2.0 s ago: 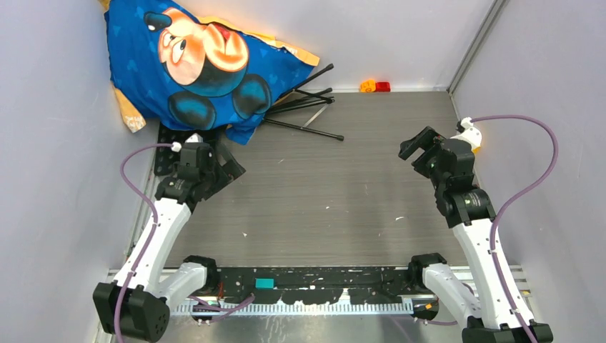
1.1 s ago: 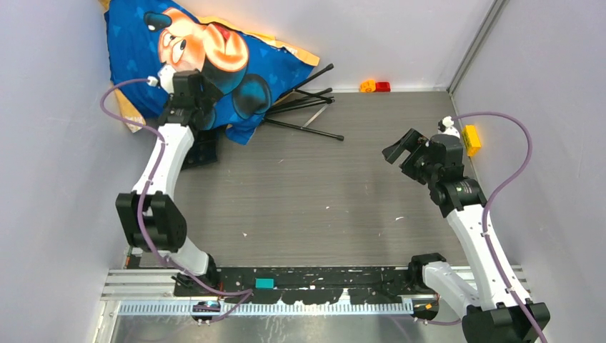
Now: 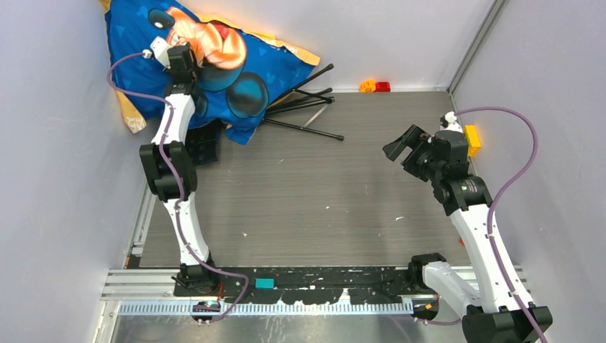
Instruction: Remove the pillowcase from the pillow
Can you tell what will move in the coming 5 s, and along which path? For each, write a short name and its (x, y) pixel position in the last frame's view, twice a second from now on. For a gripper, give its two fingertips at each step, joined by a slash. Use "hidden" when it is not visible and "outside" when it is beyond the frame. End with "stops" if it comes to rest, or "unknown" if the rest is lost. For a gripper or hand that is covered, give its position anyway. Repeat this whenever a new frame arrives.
blue and orange pillowcase: (202, 68) (198, 70) (222, 50) (271, 64) (320, 104) (325, 164) (321, 186) (303, 178) (309, 179) (311, 179) (311, 172)
robot's left gripper: (194, 68)/(195, 67) (203, 65)/(204, 65) outside outside (332, 48)/(332, 48) (317, 144)/(318, 144) (293, 157)/(293, 157) (273, 137)/(274, 137) (247, 138)/(271, 128) (203, 166)/(231, 153) (212, 186)/(237, 172)
robot's right gripper: (385, 148)/(407, 162) (385, 145)/(406, 159) (380, 147)/(401, 159) (379, 147)/(400, 159) (391, 155)/(413, 168) (390, 150)/(413, 164) (375, 154)/(395, 167) (371, 168)/(393, 181) (378, 187)/(401, 200) (352, 232)/(378, 236) (363, 195)/(364, 195)

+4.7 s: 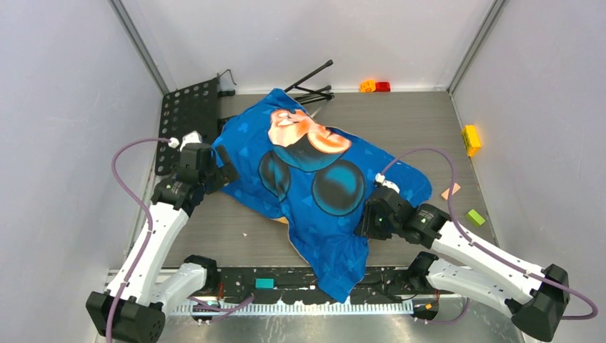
blue and orange pillowcase: (313, 178) (310, 169) (309, 165) (307, 164) (306, 154) (312, 143) (318, 136) (318, 133) (317, 121) (318, 118) (316, 133)
robot's left gripper: (209, 185)/(235, 171) (220, 193)/(243, 177) (239, 213)/(251, 192) (256, 180)/(257, 178) (240, 145)/(240, 145) (246, 121)/(246, 121) (261, 119)/(261, 119) (263, 113)/(264, 113) (276, 91)/(277, 90) (270, 92)/(271, 91) (265, 97)/(266, 96)
robot's right gripper: (356, 232)/(362, 233) (361, 179)/(362, 180) (364, 183)/(364, 184) (368, 188)/(369, 189) (388, 172)/(389, 173) (398, 134)/(399, 135) (391, 117)/(410, 134) (375, 111)/(401, 119) (358, 140)/(383, 142) (345, 140)/(370, 144) (343, 142)/(344, 142)

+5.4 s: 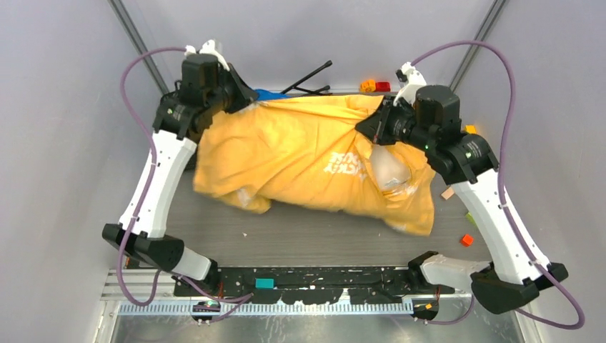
blue and orange pillowcase: (312, 159) (282, 196) (282, 196) (282, 194) (282, 194) (283, 194) (282, 191) (282, 191) (279, 191) (279, 191) (272, 185)
white pillow: (313, 158) hidden hidden hidden hidden (286, 190) (286, 187) (286, 188) (283, 188) (282, 187) (276, 182)
robot's left gripper: (255, 94)/(256, 94) (243, 121)/(268, 109) (272, 132)/(304, 135) (309, 158)/(337, 173) (323, 172)/(348, 188) (286, 170)/(298, 172) (270, 163)/(283, 165) (314, 155)/(338, 165) (334, 183)/(357, 196) (332, 185)/(333, 186) (307, 168)/(308, 168)
robot's right gripper: (358, 126)/(358, 126) (341, 141)/(368, 144) (363, 164)/(392, 166) (363, 180)/(389, 184) (354, 192)/(377, 196) (376, 194)/(387, 198) (386, 197)/(393, 201) (374, 201)/(381, 204) (373, 202)/(380, 206) (374, 209)/(380, 212) (373, 202)/(374, 202)

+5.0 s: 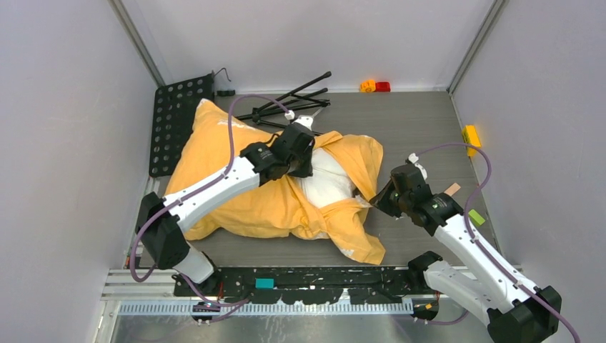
robot's left gripper: (307, 168)/(308, 168) (309, 168)/(310, 168) (312, 170)/(313, 170) (312, 170)/(313, 170) (312, 169)/(313, 169) (306, 162)/(307, 162) (298, 162)/(299, 162) (293, 160)/(294, 160) (300, 162)/(300, 162) (296, 172)/(297, 172) (296, 180)/(297, 180)
robot's right gripper: (373, 203)/(373, 203) (357, 194)/(377, 203) (349, 205)/(369, 217) (339, 198)/(361, 209) (344, 204)/(355, 209) (357, 222)/(358, 223) (351, 221)/(353, 222) (354, 219)/(356, 221) (354, 213)/(361, 216) (358, 188)/(374, 190) (352, 169)/(378, 169)

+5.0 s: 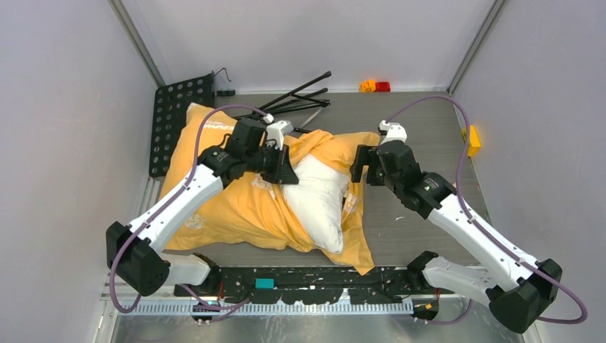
blue and orange pillowcase: (263, 187) (261, 191) (256, 193) (251, 195) (249, 196) (248, 189) (249, 187) (248, 186) (248, 194) stops
robot's left gripper: (296, 180)/(297, 180) (297, 183)/(297, 183) (288, 187)/(288, 188) (286, 190)/(287, 190) (287, 188)/(288, 188) (286, 160)/(286, 161) (296, 152)/(296, 152) (295, 148)/(296, 149) (279, 143)/(300, 146) (256, 148)/(282, 153) (286, 165)/(310, 174)
robot's right gripper: (352, 168)/(378, 168) (349, 169)/(374, 169) (377, 167)/(399, 177) (370, 153)/(391, 160) (367, 161)/(386, 170) (355, 167)/(370, 179) (361, 160)/(378, 171) (356, 146)/(375, 157) (336, 170)/(356, 180) (348, 175)/(369, 185) (340, 191)/(342, 192)

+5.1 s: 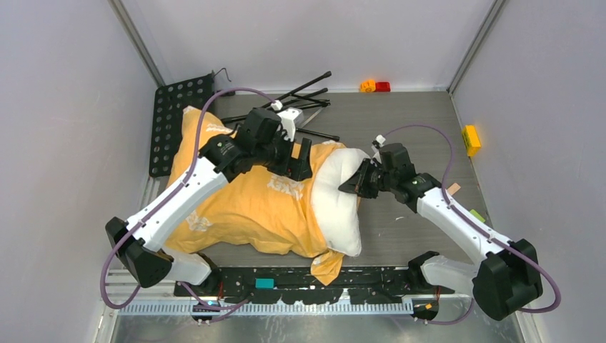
blue and orange pillowcase: (249, 194) (254, 189) (279, 187) (273, 191) (276, 195) (276, 194) (274, 192) (266, 189) (265, 181) (261, 175) (260, 174)
white pillow: (271, 193) (281, 181) (305, 182) (300, 187) (297, 195) (298, 193) (304, 190) (319, 181) (312, 168) (309, 164) (309, 164)
robot's left gripper: (288, 165)/(312, 174) (272, 159)/(297, 168) (263, 159)/(288, 167) (269, 159)/(294, 167) (311, 175)/(336, 189) (319, 172)/(345, 187) (302, 175)/(306, 177) (262, 171)/(269, 171) (298, 196)/(322, 204) (310, 225)/(337, 231) (307, 209)/(308, 209)
robot's right gripper: (340, 190)/(341, 190) (356, 159)/(356, 160) (377, 160)/(377, 161) (378, 169)/(379, 170) (374, 190)/(375, 190) (371, 188)/(372, 189) (376, 184)/(377, 184) (403, 170)/(404, 171) (373, 139)/(374, 140) (368, 131)/(369, 132) (387, 137)/(388, 137)

